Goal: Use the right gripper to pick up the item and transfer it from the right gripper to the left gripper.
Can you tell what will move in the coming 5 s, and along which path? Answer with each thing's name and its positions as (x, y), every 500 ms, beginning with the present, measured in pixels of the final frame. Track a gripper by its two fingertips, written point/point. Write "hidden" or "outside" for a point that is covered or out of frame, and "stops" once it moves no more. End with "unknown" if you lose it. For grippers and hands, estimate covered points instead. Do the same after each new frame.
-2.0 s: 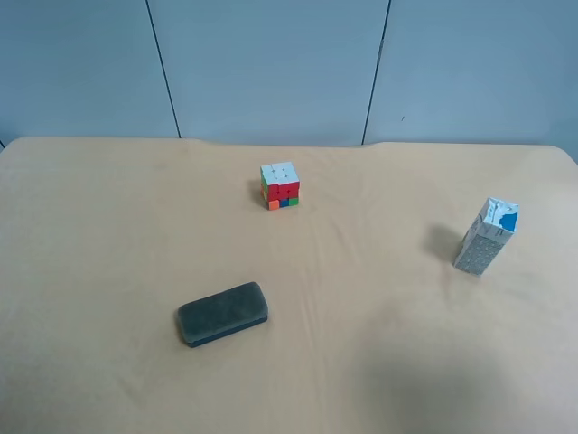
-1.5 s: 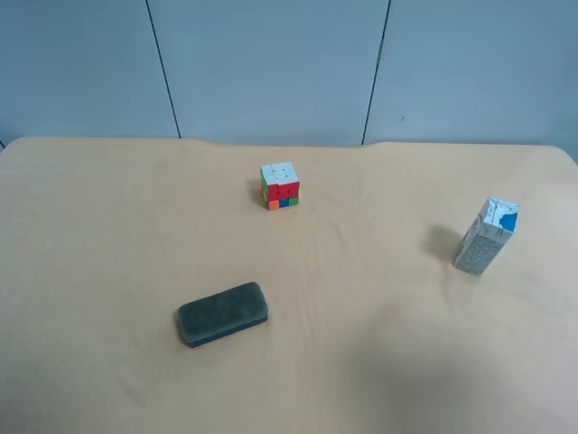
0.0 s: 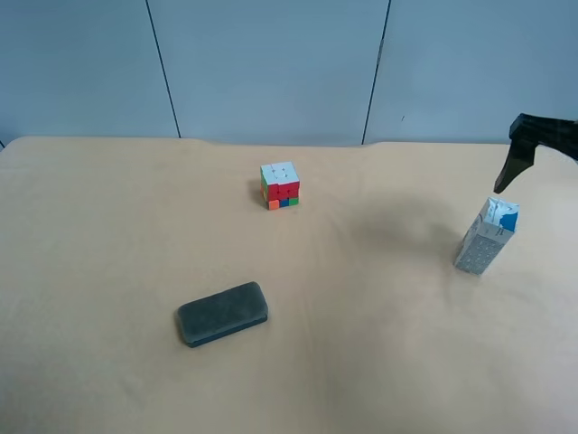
blue and white milk carton: (486, 236) (486, 236) (486, 236) (486, 236) (486, 236) (486, 236) (486, 236) (486, 236) (488, 238) (478, 232) (460, 221)
right gripper: (496, 192)/(576, 227) (475, 192)/(559, 224) (466, 210)/(546, 237) (459, 215)/(536, 242) (453, 218)/(524, 244) (452, 221)/(513, 242) (457, 224)/(519, 244) (467, 227)/(513, 242) (478, 231)/(513, 236) (470, 224)/(505, 229) (454, 210)/(489, 215)

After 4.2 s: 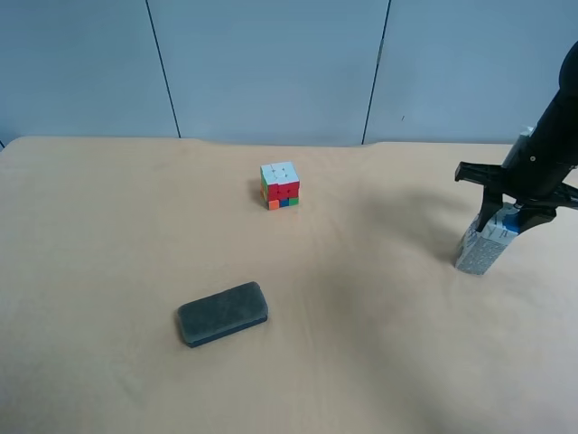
blue and white milk carton: (488, 238) (469, 226) (438, 206) (381, 186) (327, 181) (285, 182) (279, 181) (277, 178) (274, 173) (263, 168) (243, 174)
left gripper: outside outside outside outside outside outside (27, 244)/(0, 280) (80, 198)/(65, 239) (150, 144)/(149, 191) (172, 167)/(171, 213) (204, 162)/(198, 207)
right gripper: (478, 231)/(513, 236) (462, 217)/(497, 222) (435, 193)/(468, 201) (382, 170)/(412, 181) (330, 165)/(357, 177) (292, 167)/(317, 180) (287, 168)/(312, 181) (285, 166)/(311, 179) (284, 161)/(309, 175) (273, 155)/(298, 170) (252, 160)/(276, 176)

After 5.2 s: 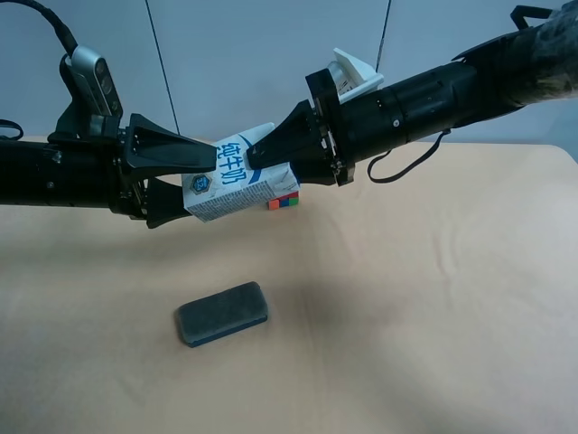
blue and white milk carton: (239, 173) (236, 166) (226, 169) (225, 168) (225, 167) (225, 168) (226, 168) (229, 176) (231, 184) (228, 176) (226, 166)
left gripper: (215, 158)/(208, 203) (215, 148)/(209, 199) (214, 148)/(209, 198) (215, 157)/(210, 194) (215, 165)/(210, 191) (214, 165)/(210, 191) (214, 165)/(210, 192) (215, 170)/(210, 197) (215, 177)/(210, 202) (212, 169)/(208, 194) (209, 160)/(205, 185)
right gripper: (248, 159)/(272, 175) (246, 152)/(270, 169) (236, 155)/(259, 172) (234, 156)/(257, 173) (235, 156)/(258, 173) (235, 156)/(258, 173) (235, 156)/(258, 174) (228, 148)/(268, 180) (245, 182)/(285, 205) (288, 197)/(329, 201) (386, 174)/(417, 166)

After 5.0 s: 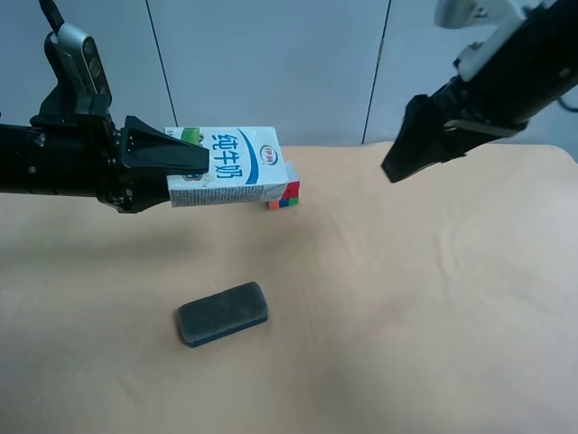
blue and white milk carton: (226, 166) (210, 168) (175, 172) (142, 199) (108, 226) (89, 241) (90, 238) (88, 241) (94, 250) stops
left gripper: (209, 160)/(205, 185) (196, 165)/(194, 182) (172, 171)/(172, 182) (141, 198)/(138, 205) (109, 226)/(104, 228) (91, 241)/(85, 240) (94, 239)/(86, 238) (92, 241)/(84, 240) (97, 250)/(86, 250) (95, 254)/(80, 248) (99, 249)/(72, 240)
right gripper: (386, 174)/(417, 166) (536, 141)/(572, 137) outside outside outside outside outside outside outside outside outside

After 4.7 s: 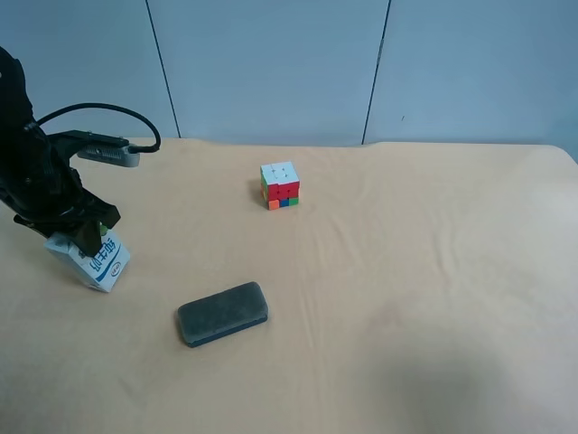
left gripper: (94, 254)/(78, 246) (102, 246)/(68, 237) (109, 238)/(59, 228) (50, 171)/(13, 164) outside outside outside outside outside outside outside

